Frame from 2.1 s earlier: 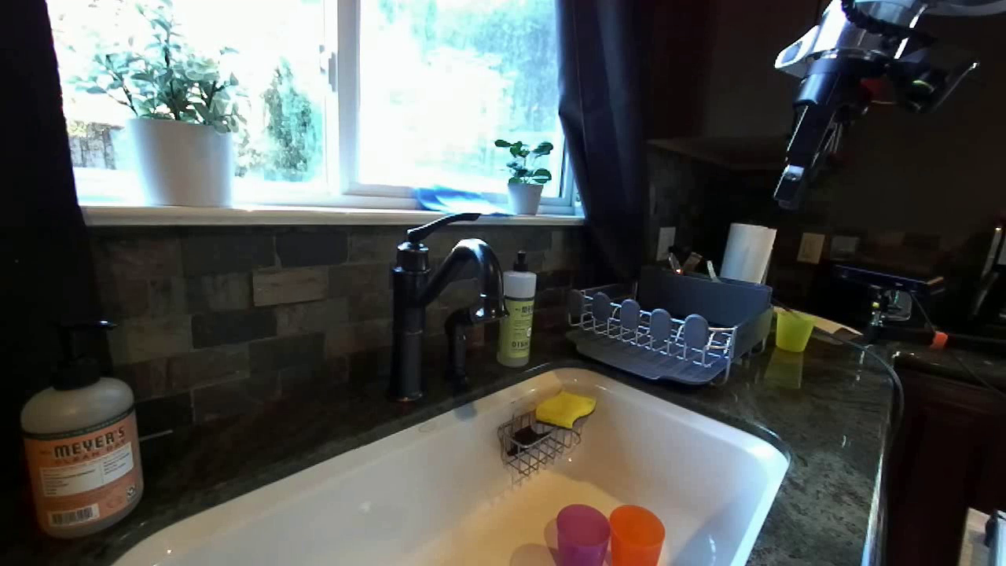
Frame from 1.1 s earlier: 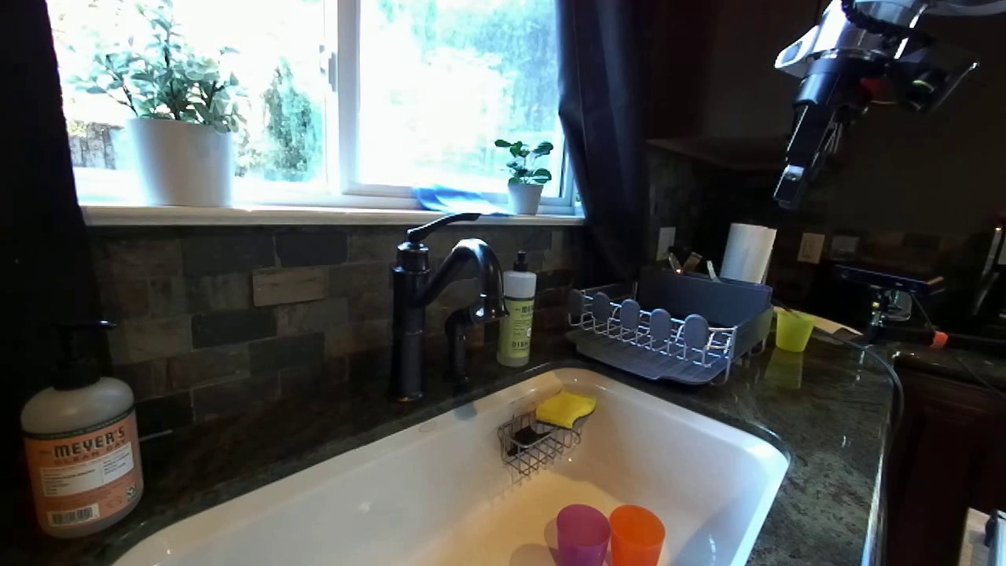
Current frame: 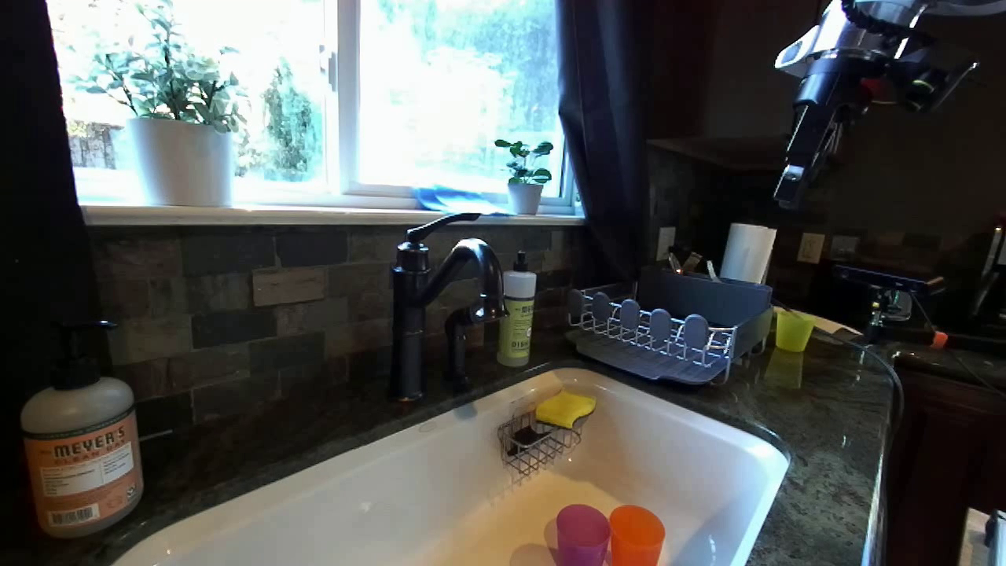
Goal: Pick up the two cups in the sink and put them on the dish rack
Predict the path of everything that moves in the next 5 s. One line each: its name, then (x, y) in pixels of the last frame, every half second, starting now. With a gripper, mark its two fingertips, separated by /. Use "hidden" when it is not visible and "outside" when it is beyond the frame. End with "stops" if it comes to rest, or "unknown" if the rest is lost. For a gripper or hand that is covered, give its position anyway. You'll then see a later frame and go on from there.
purple plastic cup: (582, 542) (582, 542) (582, 542) (582, 542) (582, 542) (582, 542) (582, 542) (582, 542) (582, 542) (581, 541) (576, 518)
orange plastic cup: (635, 544) (635, 544) (635, 544) (635, 544) (635, 544) (635, 544) (635, 544) (635, 544) (635, 544) (636, 544) (627, 519)
gripper: (787, 208)/(783, 203) (759, 231)/(751, 226) (711, 301)/(700, 309) (713, 327)/(702, 339) (685, 375)/(662, 392) (686, 450)/(656, 477) (672, 460)/(638, 484) (648, 457)/(611, 477) (625, 495)/(590, 512) (618, 514)/(592, 526) (602, 517)/(596, 520)

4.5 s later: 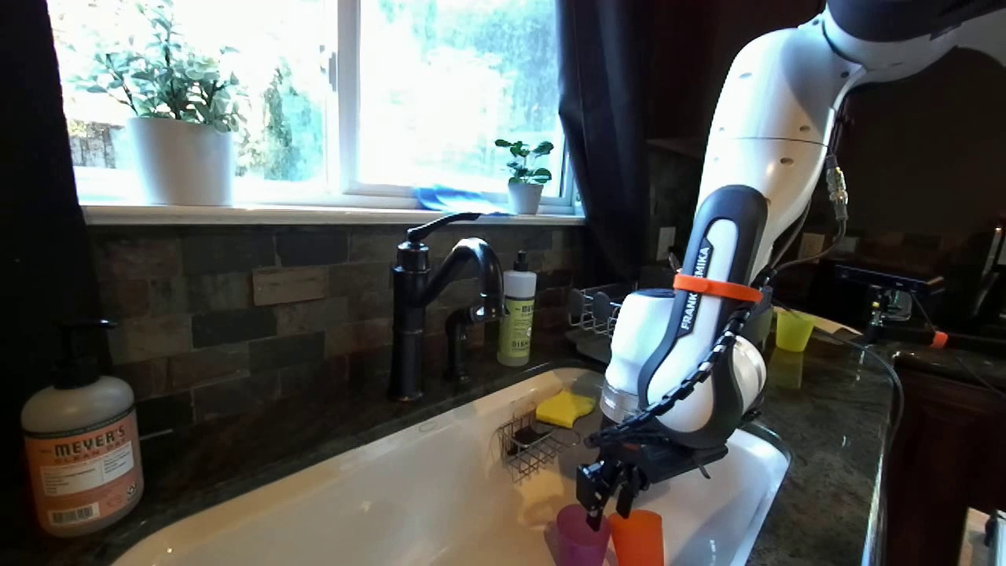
purple plastic cup: (582, 542) (576, 520) (571, 497) (586, 472) (588, 366) (622, 255) (711, 188) (707, 210) (664, 245) (654, 270) (648, 294)
orange plastic cup: (637, 546) (627, 520) (618, 495) (636, 474) (635, 374) (666, 269) (757, 204) (750, 226) (701, 262) (688, 286) (681, 308)
gripper: (619, 513)/(591, 525) (603, 519)/(597, 521) (591, 483)/(587, 485) (610, 462)/(605, 463) (612, 360)/(607, 360) (645, 251)/(640, 250) (742, 177)/(736, 176) (735, 210)/(729, 209) (683, 249)/(679, 247) (674, 268)/(669, 266) (668, 293)/(664, 292)

